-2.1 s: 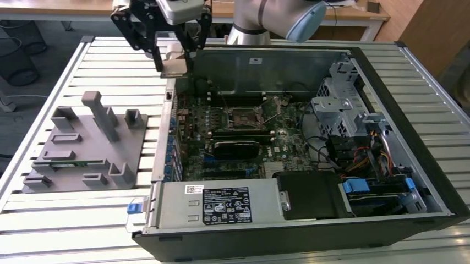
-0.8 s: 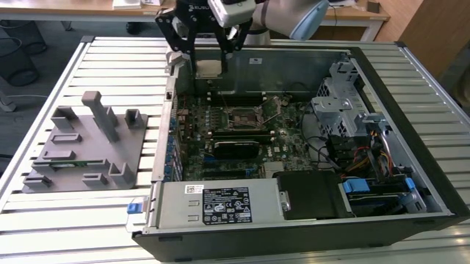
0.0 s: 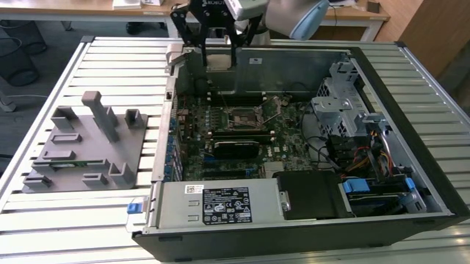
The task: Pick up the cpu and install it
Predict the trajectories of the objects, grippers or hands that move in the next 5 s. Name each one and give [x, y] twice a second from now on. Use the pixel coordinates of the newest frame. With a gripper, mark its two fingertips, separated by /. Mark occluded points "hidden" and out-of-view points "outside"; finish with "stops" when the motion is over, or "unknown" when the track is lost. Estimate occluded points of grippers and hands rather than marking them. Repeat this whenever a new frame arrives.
silver square CPU: [219, 62] [226, 62] [233, 62] [238, 62] [243, 63] [247, 64] [251, 64] stops
gripper: [231, 69]/[208, 70] [239, 69]/[216, 69] [244, 68]/[222, 69] [251, 68]/[228, 69] [258, 69]/[236, 69] [262, 69]/[240, 69] [262, 71]/[240, 70] [262, 73]/[240, 70] [262, 74]/[240, 71] stops

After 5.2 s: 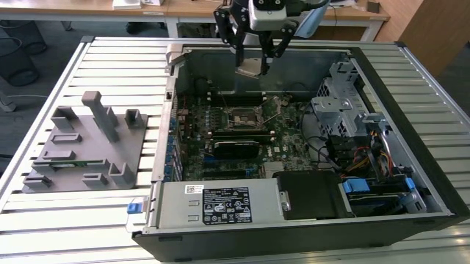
gripper: [261, 77]/[240, 71] [260, 78]/[241, 71] [260, 79]/[241, 71] [259, 79]/[241, 71] [259, 80]/[242, 71] [258, 81]/[242, 71] [257, 82]/[242, 71] [256, 83]/[243, 71] [255, 83]/[243, 71] stops

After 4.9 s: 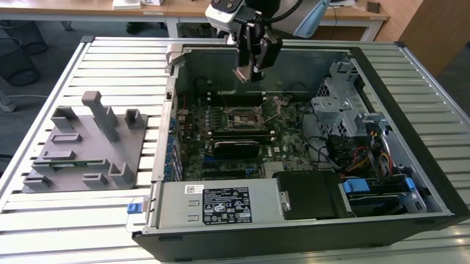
silver square CPU: [245, 73] [245, 74] [244, 76] [244, 78] [244, 80] [243, 82] [243, 85] stops
gripper: [254, 85]/[244, 72] [252, 87]/[243, 74] [251, 89]/[243, 77] [250, 93]/[243, 80] [248, 96]/[243, 83] [247, 97]/[244, 84] stops

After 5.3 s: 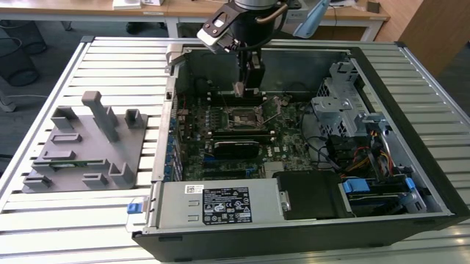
silver square CPU: [243, 89] [243, 90] [243, 91] [243, 92] [243, 94] [243, 96] [244, 98] [244, 99] [244, 100] stops
gripper: [247, 101]/[243, 88] [247, 102]/[243, 88] [246, 103]/[243, 90] [245, 104]/[243, 91] [245, 105]/[244, 92] [245, 107]/[244, 94] [246, 110]/[243, 97] [246, 111]/[243, 98] stops

